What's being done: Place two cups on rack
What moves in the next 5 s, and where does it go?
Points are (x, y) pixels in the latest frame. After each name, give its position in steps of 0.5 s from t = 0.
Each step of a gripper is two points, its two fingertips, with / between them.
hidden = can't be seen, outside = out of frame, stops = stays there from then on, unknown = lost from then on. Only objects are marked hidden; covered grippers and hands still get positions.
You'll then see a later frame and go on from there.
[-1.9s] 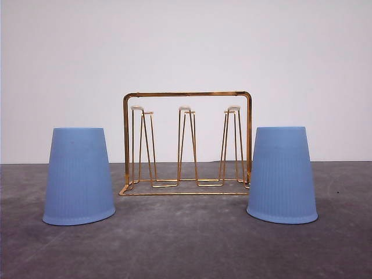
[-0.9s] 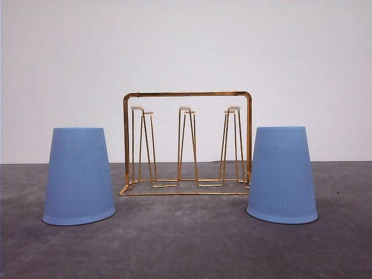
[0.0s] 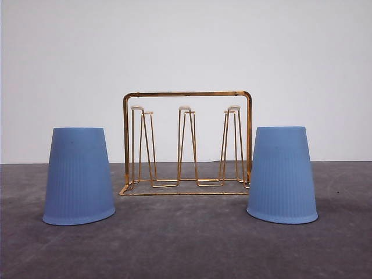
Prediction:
blue ribbed cup: (79, 177) (79, 177) (79, 177) (79, 177) (82, 175) (99, 156) (121, 130) (139, 113) (137, 138) stops
robot's left gripper: outside (9, 75)/(11, 75) outside/(36, 84) (66, 108)/(99, 94) (89, 173)/(114, 167) (106, 118)/(127, 111) (119, 28)/(138, 19) (141, 116)/(164, 112) (136, 123)/(163, 118) (122, 51)/(149, 42) (55, 44)/(86, 37)
robot's right gripper: outside (338, 92)/(339, 93) (316, 89)/(357, 104) (316, 89)/(357, 104) (316, 89)/(357, 104) (316, 89)/(357, 104) (316, 90)/(358, 104) (317, 91)/(359, 106) (314, 88)/(355, 104) (266, 99)/(302, 117) (248, 159)/(278, 167)

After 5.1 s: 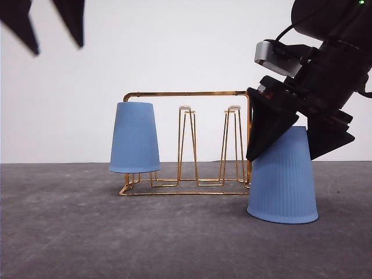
blue ribbed cup: (282, 176) (263, 110) (251, 48) (240, 127) (237, 138) stops
robot's left gripper: (44, 63)/(76, 57) (5, 131)/(42, 127) (16, 127)/(52, 123) (21, 126)/(56, 121) (27, 122)/(62, 117) outside/(36, 116) (18, 117)/(18, 117) (18, 117)/(18, 117) outside outside outside
robot's right gripper: (250, 162)/(276, 168) (235, 97)/(254, 107) (225, 36)/(244, 44) (207, 103)/(237, 110) (231, 79)/(261, 86) (347, 94)/outside outside (366, 72)/(367, 72) (354, 52)/(355, 52) (347, 32)/(348, 32) (344, 23)/(345, 23)

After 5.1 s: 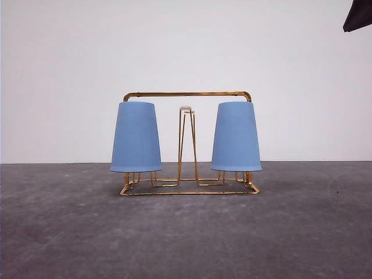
robot's right gripper: (344, 22)/(345, 22) (343, 17)/(344, 17) (350, 9)/(351, 9) outside outside outside stops

